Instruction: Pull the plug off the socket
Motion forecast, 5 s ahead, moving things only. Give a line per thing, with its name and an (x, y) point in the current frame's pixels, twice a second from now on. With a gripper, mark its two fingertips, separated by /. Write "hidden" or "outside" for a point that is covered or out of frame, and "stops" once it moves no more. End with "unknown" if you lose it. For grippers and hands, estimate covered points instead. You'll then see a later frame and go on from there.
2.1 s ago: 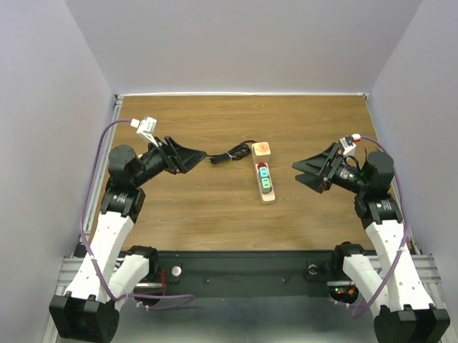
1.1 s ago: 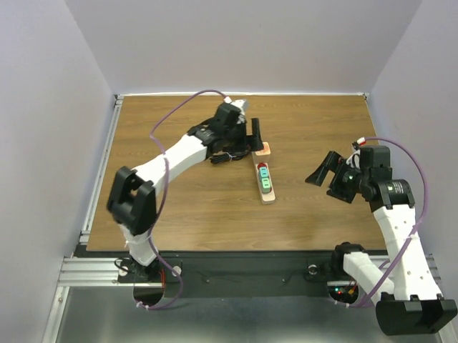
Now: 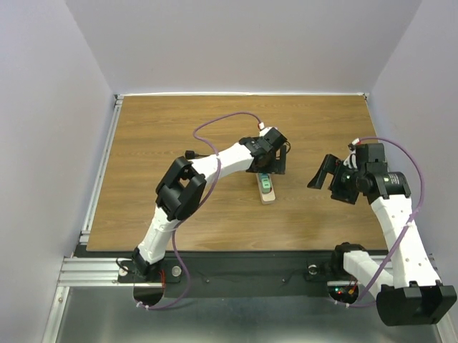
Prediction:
cream power strip with red sockets: (263, 174) (263, 171) (265, 169) (266, 167) (266, 166) (266, 166) (267, 166) (272, 167) (280, 167) (286, 168) (289, 168)
black bundled power cord: (225, 152) hidden (225, 152) hidden hidden hidden (227, 148) (229, 147) (236, 145) (240, 144) (242, 144)
robot's left gripper: (258, 171)/(279, 172) (255, 163)/(264, 162) (265, 160)/(265, 160) (265, 159)/(265, 159) (266, 160)/(266, 160) (267, 161)/(267, 161) (267, 162)/(267, 162) (272, 164)/(272, 164) (279, 162)/(279, 162) (283, 165)/(283, 165) (287, 167)/(287, 167)
robot's right gripper: (308, 185)/(329, 196) (293, 179)/(316, 184) (273, 181)/(298, 178) (272, 178)/(295, 174) (267, 176)/(289, 174) (267, 180)/(277, 179) (268, 179)/(274, 179) (275, 181)/(282, 180) (280, 177)/(287, 176) (285, 179)/(292, 178) (287, 181)/(294, 181)

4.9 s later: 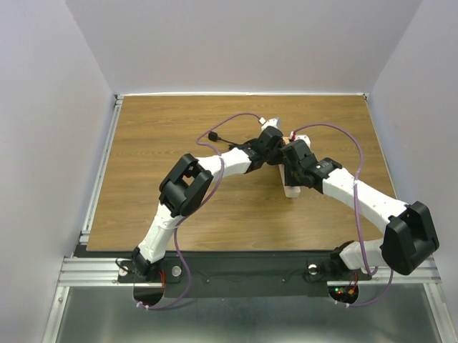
cream power strip with red sockets: (288, 168) (290, 170) (288, 172) (280, 174) (272, 174) (268, 176) (267, 175) (267, 173) (267, 173) (271, 171) (281, 170)
teal plug: hidden hidden hidden (283, 174) (276, 173) (271, 175) (270, 175) hidden hidden hidden hidden
black bundled power cord: (242, 144) (245, 144) (244, 144) (235, 144) (227, 143) (225, 143) (225, 143) (225, 143) (225, 143) (226, 142) (229, 142)
robot's left gripper: (285, 166)/(285, 166) (289, 169)/(289, 169) (287, 167)/(287, 167) (280, 166)/(280, 166) (269, 165)/(269, 165) (254, 173)/(254, 173) (256, 170)/(256, 170) (265, 163)/(265, 163) (264, 168)/(264, 168) (269, 170)/(269, 170) (280, 167)/(280, 167)
robot's right gripper: (286, 180)/(293, 179) (288, 183)/(296, 182) (287, 183)/(295, 183) (283, 184)/(291, 184) (277, 183)/(284, 183) (271, 188)/(277, 187) (268, 189)/(275, 188) (266, 188)/(273, 187) (265, 188)/(272, 186) (270, 185)/(277, 184) (275, 185)/(282, 185)

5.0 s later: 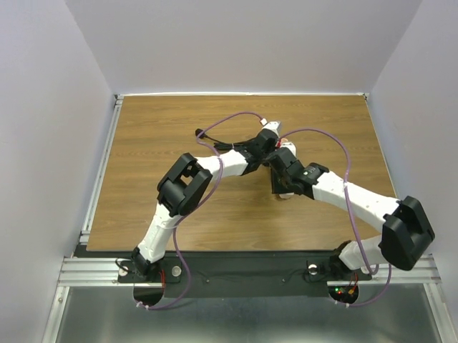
cream power strip with red sockets: (281, 170) (273, 183) (271, 185) stops
robot's left gripper: (280, 167)/(280, 167) (275, 176)/(275, 176) (256, 182)/(256, 182) (255, 169)/(255, 169) (252, 172)/(252, 172) (260, 171)/(260, 171) (275, 139)/(275, 139) (267, 153)/(267, 153) (266, 148)/(266, 148) (247, 166)/(247, 166) (250, 185)/(250, 185)
robot's right gripper: (275, 185)/(282, 185) (288, 180)/(296, 181) (293, 165)/(301, 167) (319, 158)/(325, 162) (315, 153)/(332, 161) (303, 163)/(319, 170) (280, 176)/(297, 177) (280, 175)/(298, 177) (272, 184)/(289, 183) (270, 184)/(274, 184) (267, 178)/(273, 178)

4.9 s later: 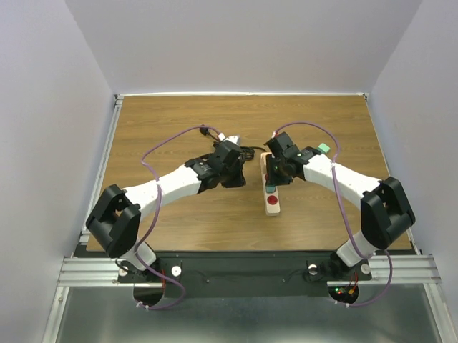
cream power strip with red sockets: (270, 184) (265, 179) (263, 176) (262, 173) (260, 171) (261, 170) (262, 170) (265, 168) (271, 163) (278, 159) (282, 157)
teal plug: (270, 185) (266, 180) (265, 178) (264, 173) (262, 171) (262, 171) (262, 171) (265, 169) (272, 164) (277, 161) (281, 158)
black bundled power cord: (233, 145) (229, 143) (231, 142) (237, 140) (238, 140) (238, 140) (238, 139) (241, 138) (247, 135) (252, 134) (259, 132)
robot's left gripper: (245, 182)/(245, 182) (260, 189)/(260, 189) (265, 193)/(265, 193) (272, 193)/(272, 193) (271, 199)/(271, 199) (253, 191)/(253, 191) (253, 190)/(253, 190) (256, 189)/(256, 189) (268, 184)/(268, 184) (272, 183)/(272, 183) (277, 182)/(277, 182)
robot's right gripper: (268, 182)/(274, 182) (264, 175)/(270, 175) (261, 175)/(267, 177) (264, 171)/(270, 173) (261, 166)/(267, 168) (261, 168)/(267, 170) (260, 168)/(266, 170) (260, 167)/(266, 169) (269, 161)/(275, 163) (272, 159)/(278, 161) (276, 157)/(282, 159)

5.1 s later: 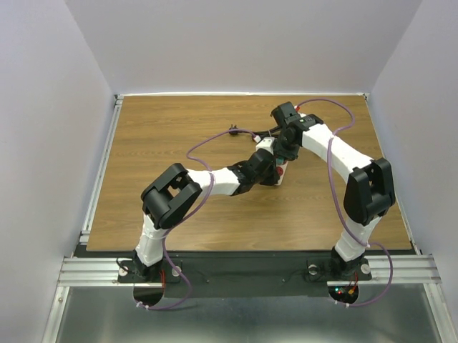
cream power strip with red sockets: (283, 156) (283, 149) (280, 146) (271, 162) (258, 184) (255, 189) (255, 189) (255, 189) (259, 188) (265, 185) (266, 184)
teal plug: (281, 158) (281, 150) (280, 146) (272, 163) (261, 186) (258, 191) (258, 191) (258, 191) (261, 189) (267, 186) (268, 184)
black bundled power cord: (260, 131) (272, 127) (280, 122) (277, 127) (269, 134) (266, 136) (266, 136) (266, 136) (271, 136) (277, 136) (278, 136)
robot's left gripper: (277, 182)/(277, 182) (277, 184)/(277, 184) (273, 189)/(273, 189) (253, 183)/(253, 183) (230, 166)/(230, 166) (250, 170)/(250, 170) (253, 189)/(253, 189) (252, 179)/(252, 179) (258, 182)/(258, 182) (265, 180)/(265, 180) (268, 177)/(268, 177)
robot's right gripper: (276, 157)/(282, 159) (276, 150)/(282, 152) (275, 141)/(282, 143) (268, 153)/(274, 154) (257, 190)/(262, 188) (255, 192)/(261, 190) (255, 191)/(261, 190) (255, 191)/(260, 190) (256, 189)/(262, 189) (264, 186)/(269, 184) (259, 190)/(273, 187)

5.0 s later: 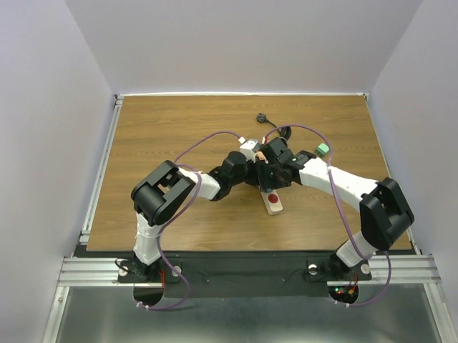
teal plug: (268, 184) (268, 184) (271, 183) (259, 142) hidden (308, 164) (322, 164) (328, 160) (331, 155) hidden hidden
robot's left gripper: (268, 177)/(268, 177) (267, 178)/(267, 178) (270, 179)/(270, 179) (273, 183)/(273, 183) (268, 184)/(268, 184) (258, 188)/(258, 188) (252, 176)/(252, 176) (240, 169)/(240, 169) (233, 159)/(233, 159) (227, 164)/(227, 164) (226, 169)/(226, 169)
robot's right gripper: (260, 190)/(273, 187) (264, 188)/(271, 187) (268, 187)/(275, 185) (259, 146)/(266, 145) (280, 149)/(288, 150) (309, 161)/(316, 163) (326, 162)/(332, 164) (318, 153)/(339, 160) (285, 144)/(308, 147) (258, 152)/(279, 149) (250, 162)/(268, 157)

